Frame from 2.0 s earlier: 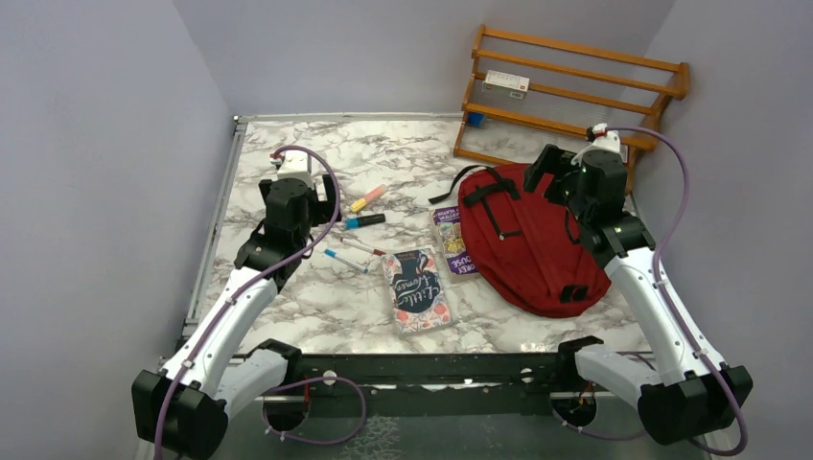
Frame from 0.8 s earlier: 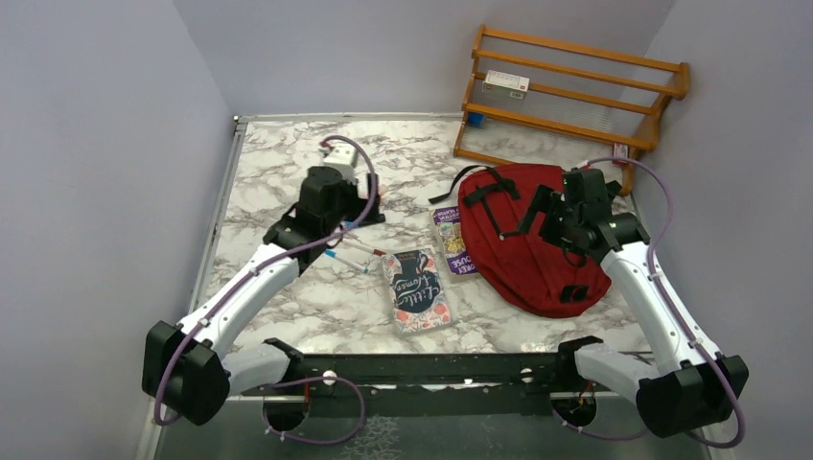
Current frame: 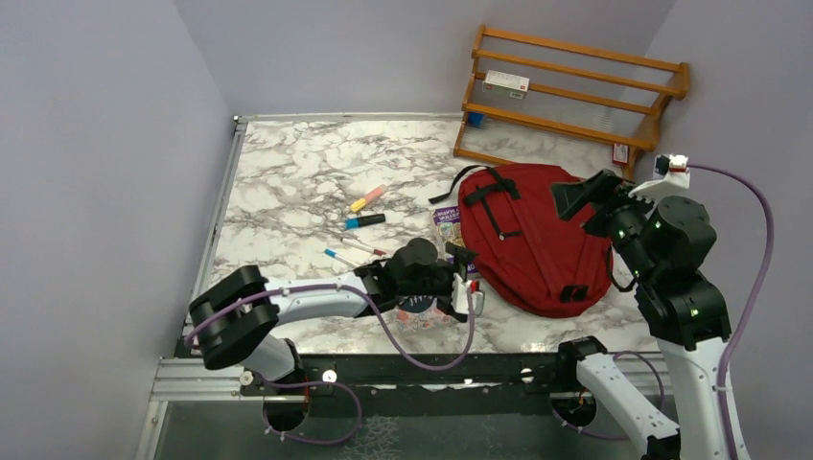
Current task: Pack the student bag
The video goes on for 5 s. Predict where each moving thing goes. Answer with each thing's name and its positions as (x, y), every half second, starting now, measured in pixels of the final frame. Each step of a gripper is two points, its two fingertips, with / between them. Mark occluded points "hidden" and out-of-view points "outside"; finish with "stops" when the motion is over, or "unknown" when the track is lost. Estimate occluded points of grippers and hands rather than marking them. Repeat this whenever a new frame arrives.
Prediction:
red backpack: (535, 238) (535, 238) (535, 238) (535, 238) (537, 238) (541, 232) (535, 199) (543, 147) (505, 138) (474, 147) (461, 157)
robot's left gripper: (480, 257)/(475, 296) (508, 273)/(490, 304) (513, 268)/(497, 295) (518, 266)/(504, 288) (523, 277)/(518, 287) (534, 260)/(534, 260) (533, 178)/(533, 178) (526, 104)/(526, 104) (495, 82)/(495, 82) (451, 114)/(451, 114) (439, 130)/(439, 130)
robot's right gripper: (555, 183)/(590, 194) (559, 187)/(595, 196) (557, 189)/(593, 196) (554, 190)/(589, 197) (552, 191)/(586, 200) (564, 180)/(598, 188) (584, 174)/(619, 175) (585, 184)/(620, 179) (566, 194)/(599, 183) (505, 200)/(527, 192) (457, 210)/(471, 205)

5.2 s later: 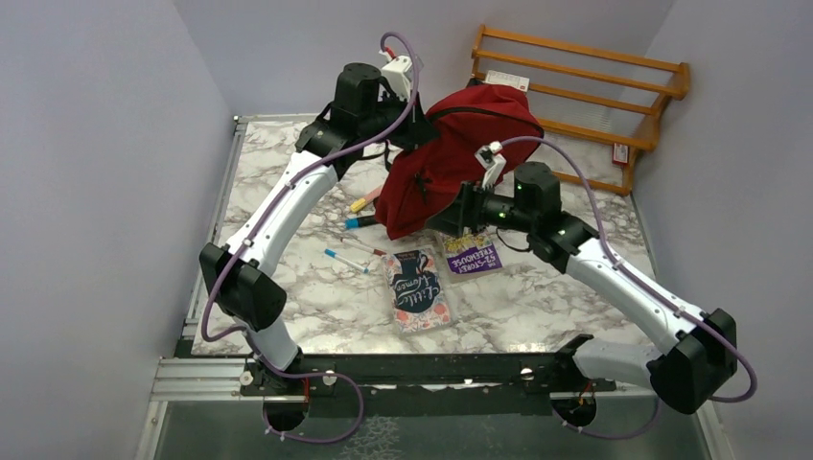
red backpack: (459, 158) (457, 163) (457, 163) (457, 164) (459, 165) (461, 167) (463, 170) (464, 182) (465, 193) (473, 204) (483, 213)
robot's left gripper: (436, 132)/(436, 132) (437, 141)/(437, 141) (439, 143)/(439, 143) (440, 145)/(440, 145) (441, 146)/(441, 146) (416, 143)/(429, 148) (388, 157)/(408, 171) (373, 169)/(393, 193) (384, 160)/(398, 191) (413, 165)/(418, 198) (421, 159)/(423, 191)
robot's right gripper: (428, 221)/(441, 216) (426, 213)/(440, 208) (414, 208)/(424, 201) (412, 196)/(418, 192) (414, 195)/(414, 195) (412, 188)/(412, 188) (412, 181)/(412, 181) (414, 186)/(414, 186) (419, 196)/(419, 196) (424, 203)/(424, 203) (431, 217)/(431, 217)

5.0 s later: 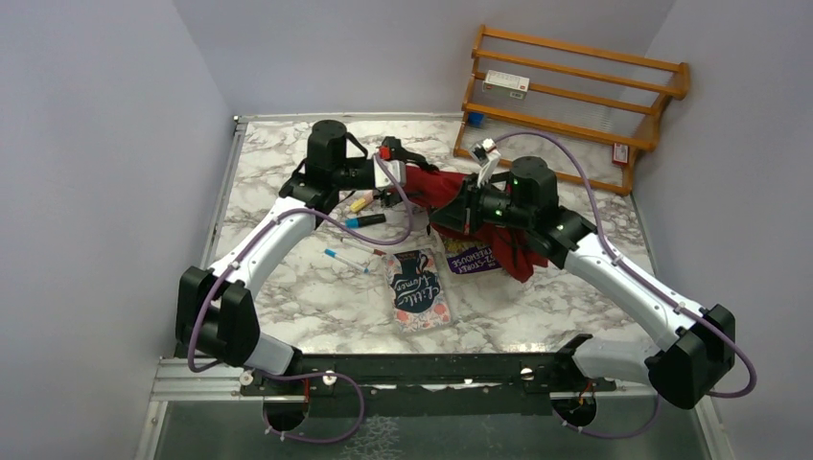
red backpack: (483, 213) (484, 218) (474, 211) (461, 199) (457, 192) (454, 178) (448, 171) (445, 175) (442, 179) (439, 182) (434, 173)
robot's left gripper: (420, 159)/(423, 191) (438, 186)/(436, 206) (431, 198)/(431, 198) (413, 174)/(413, 174) (400, 172)/(400, 172) (392, 160)/(399, 174) (392, 140)/(409, 177) (402, 117)/(418, 158) (419, 124)/(435, 166) (425, 125)/(439, 157) (434, 137)/(434, 137)
robot's right gripper: (431, 217)/(431, 217) (436, 226)/(436, 226) (467, 224)/(467, 224) (499, 236)/(499, 236) (522, 231)/(522, 231) (509, 152)/(509, 152) (458, 130)/(458, 130) (447, 137)/(447, 137) (444, 139)/(444, 139) (443, 144)/(443, 144) (458, 143)/(458, 143)

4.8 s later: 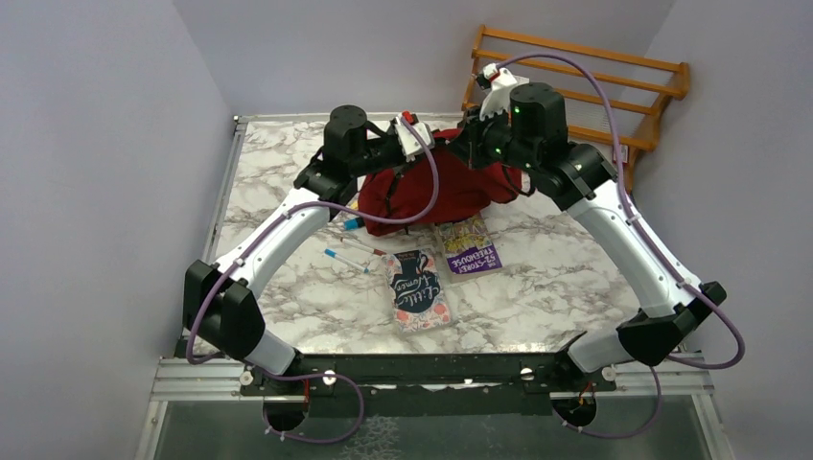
red backpack: (437, 182) (429, 159) (425, 160) (426, 158) (430, 155) (431, 154) (429, 155) stops
robot's left gripper: (432, 139)/(435, 145) (428, 108)/(428, 108) (406, 102)/(406, 102) (383, 92)/(401, 111) (414, 92)/(432, 137) (452, 96)/(463, 136) (456, 106)/(456, 107) (453, 99)/(453, 99) (452, 99)/(452, 99) (448, 99)/(448, 99) (449, 112)/(449, 112)
robot's right gripper: (449, 145)/(449, 145) (483, 146)/(483, 146) (516, 159)/(516, 159) (503, 156)/(503, 156) (492, 112)/(492, 112) (484, 116)/(484, 116) (488, 136)/(488, 136) (493, 175)/(493, 175) (493, 188)/(494, 188) (488, 176)/(509, 174) (475, 148)/(498, 131)

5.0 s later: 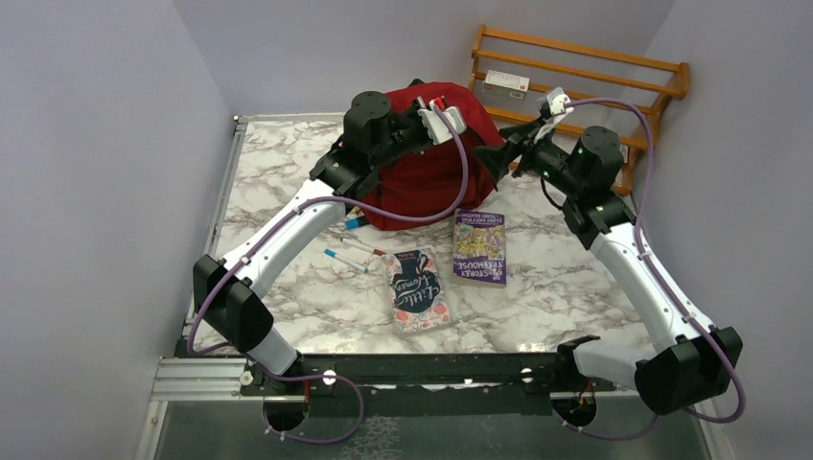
red backpack: (423, 155) (426, 158) (424, 152) (450, 145) (460, 169) (458, 181) (456, 191) (455, 198) stops
robot's left gripper: (449, 112)/(449, 112) (451, 120)/(451, 121) (394, 102)/(416, 142) (352, 91)/(387, 130) (379, 123)/(406, 162) (390, 134)/(417, 172) (408, 137)/(431, 175) (421, 156)/(421, 156) (427, 146)/(427, 146) (434, 144)/(434, 144) (436, 145)/(436, 145)
robot's right gripper: (475, 148)/(497, 131) (462, 130)/(469, 124) (463, 107)/(463, 107) (470, 66)/(470, 66) (473, 105)/(473, 105) (463, 125)/(463, 125) (459, 129)/(459, 129) (460, 140)/(460, 140) (469, 155)/(480, 145) (477, 182)/(492, 182) (453, 181)/(468, 187)

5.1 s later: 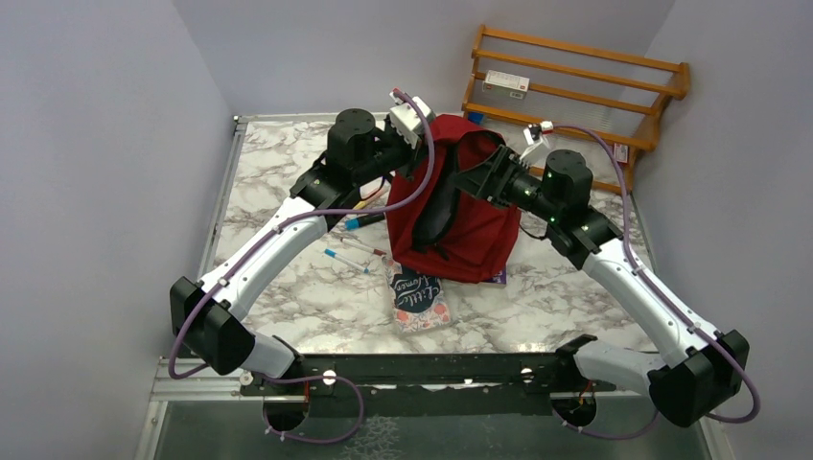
red backpack: (455, 202) (454, 202) (461, 194) (482, 176) (513, 193) (491, 214) (471, 217) (474, 210) (478, 196) (482, 183) (480, 182)
robot's left gripper: (436, 145)/(436, 145) (434, 145)/(434, 145) (421, 136)/(421, 136) (450, 86)/(450, 86) (484, 91)/(484, 91) (421, 146)/(421, 146) (405, 150)/(405, 150) (418, 144)/(418, 144) (427, 111)/(427, 111) (460, 98)/(460, 98) (460, 102)/(460, 102)
robot's right gripper: (450, 178)/(465, 184) (467, 181)/(468, 182) (495, 202)/(495, 202) (541, 129)/(541, 129) (590, 115)/(590, 115) (528, 194)/(528, 194) (526, 235)/(532, 237) (507, 196)/(532, 198) (516, 171)/(545, 168) (501, 175)/(527, 166) (502, 165)/(524, 156)

